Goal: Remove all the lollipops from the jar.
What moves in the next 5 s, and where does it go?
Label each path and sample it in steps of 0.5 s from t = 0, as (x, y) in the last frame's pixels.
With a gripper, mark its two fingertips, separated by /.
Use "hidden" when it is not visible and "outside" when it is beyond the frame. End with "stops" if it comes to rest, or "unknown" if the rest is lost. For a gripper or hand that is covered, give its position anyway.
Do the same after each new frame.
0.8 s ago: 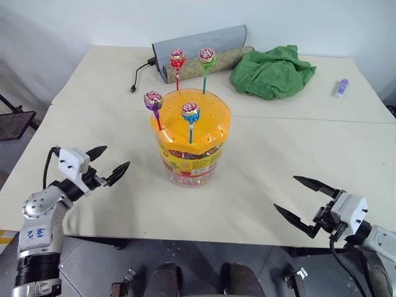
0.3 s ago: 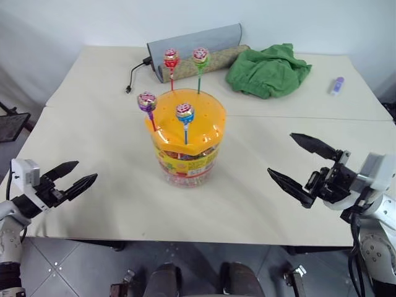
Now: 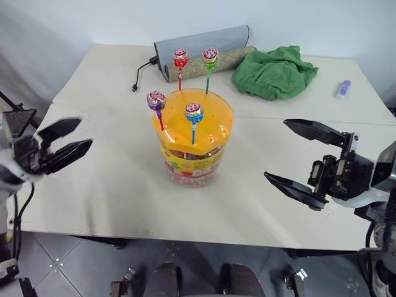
purple lollipop: (158, 107) (152, 107) (121, 115) (99, 137) (98, 162) (101, 160) (100, 160) (101, 159) (102, 159) (103, 159) (98, 161)
red lollipop: (181, 65) (175, 65) (174, 65) (169, 65) (170, 64) (174, 64) (172, 63) (175, 60) (178, 60) (178, 61) (146, 35)
blue lollipop: (194, 119) (189, 119) (188, 119) (184, 120) (183, 119) (186, 119) (186, 119) (186, 115) (185, 115) (185, 116) (180, 117)
green lollipop: (209, 66) (204, 66) (203, 65) (198, 65) (199, 65) (203, 64) (202, 64) (206, 63) (207, 62) (206, 62) (200, 63)
left gripper: (82, 119)/(93, 140) (150, 99)/(160, 128) (123, 113)/(128, 125) (101, 138)/(104, 140) (117, 126)/(122, 133) (157, 69)/(163, 82) (169, 72)/(172, 77) (179, 70)/(182, 77) (169, 70)/(173, 78) (173, 72)/(176, 76) (151, 41)/(153, 43)
right gripper: (283, 121)/(264, 173) (303, 137)/(283, 183) (301, 137)/(280, 182) (296, 141)/(277, 184) (299, 136)/(279, 180) (310, 119)/(284, 164) (309, 117)/(281, 160) (306, 115)/(277, 158) (302, 115)/(275, 158) (301, 116)/(274, 159) (298, 113)/(272, 158)

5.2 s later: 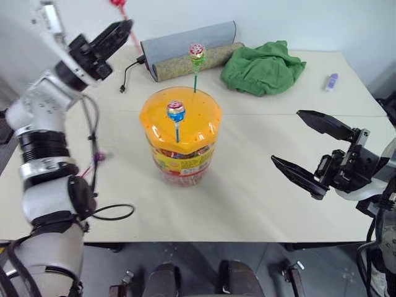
red lollipop: (125, 17) (59, 177) (61, 182) (64, 184) (67, 186) hidden hidden (69, 185) (66, 186) (68, 186) (69, 185)
blue lollipop: (176, 118) (176, 118) (173, 119) (170, 120) (176, 111) (255, 141) (318, 165) (321, 170) hidden hidden (324, 170)
green lollipop: (197, 63) (198, 64) (195, 64) (192, 64) (189, 64) (189, 64) (189, 64) (191, 64) (184, 62) (235, 103) (287, 144)
left gripper: (131, 20)/(133, 22) (61, 179)/(62, 181) (73, 169)/(76, 178) (92, 151)/(96, 169) (112, 137)/(114, 163) (129, 148)/(129, 176) (138, 151)/(137, 180) (109, 124)/(116, 144) (114, 126)/(121, 147) (123, 137)/(129, 158) (131, 148)/(137, 170)
right gripper: (296, 112)/(271, 157) (260, 131)/(249, 174) (227, 130)/(219, 161) (188, 128)/(184, 145) (163, 118)/(161, 123) (251, 142)/(246, 149) (318, 149)/(308, 163) (215, 64)/(207, 82) (176, 75)/(174, 79) (233, 110)/(227, 116) (290, 144)/(279, 153)

